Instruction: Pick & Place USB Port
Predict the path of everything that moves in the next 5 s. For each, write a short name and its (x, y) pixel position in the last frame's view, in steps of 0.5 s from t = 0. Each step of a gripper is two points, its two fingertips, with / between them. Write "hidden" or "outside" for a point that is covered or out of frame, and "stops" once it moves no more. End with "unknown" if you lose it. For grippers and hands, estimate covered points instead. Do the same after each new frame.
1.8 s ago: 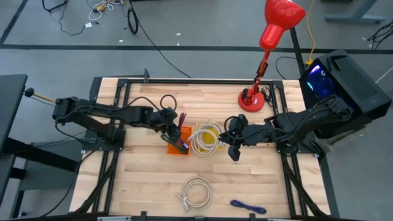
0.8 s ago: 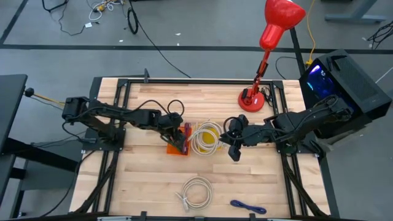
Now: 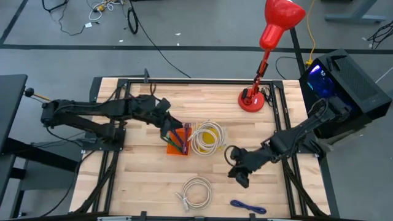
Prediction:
blue bundled cable: (248, 207) (248, 207) (248, 207) (248, 207) (248, 207) (248, 207) (248, 207) (249, 207) (249, 207) (246, 202) (236, 188)
robot's left gripper: (182, 124)/(183, 126) (171, 127)/(172, 129) (170, 130)/(171, 133) stops
robot's right gripper: (228, 176)/(228, 174) (239, 196)/(240, 193) (232, 207)/(233, 204) (234, 207)/(235, 205) (257, 206)/(258, 204) (254, 213)/(256, 209) (253, 211)/(256, 205) (249, 209)/(251, 204) (249, 212)/(250, 208) (249, 208)/(249, 208) (237, 194)/(237, 194)

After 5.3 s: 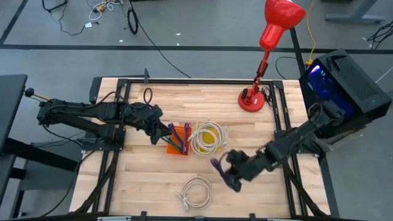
blue bundled cable: (224, 174) (210, 154) (195, 134) (187, 135) (179, 136) (174, 137) (172, 136) (167, 134) (163, 132) stops
robot's left gripper: (170, 130)/(172, 133) (175, 120)/(177, 123) (173, 103)/(175, 106) (168, 95)/(170, 98) (168, 93)/(169, 97) (168, 94)/(169, 98) (168, 94)/(169, 98) (168, 94)/(169, 98) (160, 107)/(162, 111) (145, 127)/(146, 131) (145, 136)/(146, 140)
robot's right gripper: (224, 177)/(224, 177) (206, 143)/(206, 143) (197, 135)/(197, 135) (178, 134)/(178, 134) (176, 139)/(176, 139) (177, 139)/(177, 139) (177, 138)/(178, 136) (177, 137)/(178, 135) (175, 135)/(176, 133) (174, 132)/(174, 130) (175, 126)/(176, 123)

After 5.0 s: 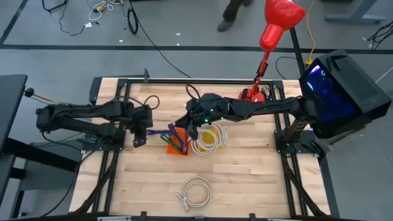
blue bundled cable: (162, 132) (162, 132) (162, 132) (162, 132) (162, 132) (162, 132) (159, 130) (156, 129) (165, 129) (174, 128) (177, 131)
robot's left gripper: (145, 136)/(146, 140) (149, 130)/(151, 136) (156, 130)/(157, 135) (156, 128)/(157, 133) (156, 130)/(157, 136) (161, 128)/(161, 134) (160, 132)/(160, 133) (157, 130)/(157, 131) (167, 119)/(168, 120) (176, 130)/(177, 130) (179, 133)/(180, 133)
robot's right gripper: (175, 126)/(176, 123) (175, 131)/(176, 128) (176, 135)/(176, 133) (176, 135)/(176, 133) (176, 136)/(176, 134) (176, 138)/(176, 135) (176, 138)/(176, 135) (177, 137)/(177, 134) (178, 136)/(179, 133) (186, 117)/(187, 114) (196, 110)/(197, 107)

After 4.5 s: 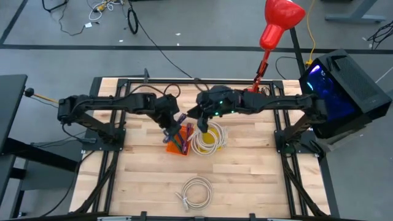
blue bundled cable: (174, 128) (177, 131) (181, 134) (184, 138) stops
robot's left gripper: (176, 130)/(177, 130) (179, 133)/(180, 133) (181, 132)/(183, 132) (184, 131)/(187, 132) (192, 132)/(194, 134) (189, 137)/(190, 139) (184, 133)/(184, 135) stops
robot's right gripper: (186, 117)/(187, 114) (196, 110)/(197, 107) (199, 113)/(199, 110) (205, 128)/(205, 125) (206, 156)/(206, 153) (205, 181)/(205, 180) (184, 180)/(184, 179) (194, 178)/(195, 176) (202, 185)/(202, 183) (203, 188)/(204, 186) (201, 188)/(202, 184)

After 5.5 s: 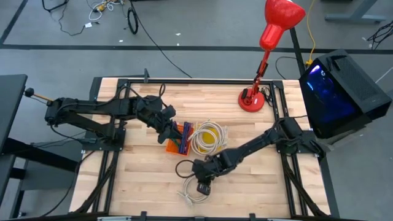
beige coiled cable: (196, 188) (196, 188) (196, 188) (196, 188) (193, 189) (190, 190) (194, 174) (200, 154) (206, 134) (208, 130) (209, 130)
robot's left gripper: (182, 136)/(182, 138) (182, 136)/(182, 138) (182, 136)/(182, 138) (182, 136)/(182, 138) (181, 136)/(182, 138) (182, 136)/(182, 138) (182, 135)/(182, 138) (182, 135)/(182, 137) (183, 131)/(184, 133) stops
robot's right gripper: (198, 182)/(199, 178) (195, 176)/(197, 172) (197, 178)/(198, 173) (197, 179)/(198, 175) (197, 180)/(197, 179) (197, 179)/(197, 179) (200, 166)/(200, 166) (206, 135)/(206, 135) (220, 117)/(220, 117) (217, 119)/(217, 119) (215, 116)/(215, 116)

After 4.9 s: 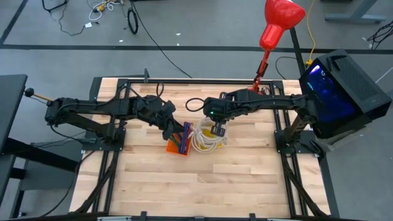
robot's left gripper: (184, 128)/(185, 130) (184, 128)/(185, 130) (184, 128)/(185, 130) (184, 128)/(185, 130) (167, 117)/(167, 119) (141, 114)/(141, 117) (122, 104)/(122, 106) (119, 98)/(120, 100) (115, 98)/(115, 100) (130, 97)/(130, 99) (136, 97)/(136, 98)
robot's right gripper: (215, 117)/(215, 117) (213, 116)/(214, 114) (212, 116)/(212, 115) (204, 126)/(204, 124) (195, 132)/(196, 130) (214, 125)/(215, 123) (230, 120)/(231, 118) (246, 117)/(246, 116) (258, 113)/(258, 112) (267, 108)/(267, 107) (272, 100)/(272, 100)

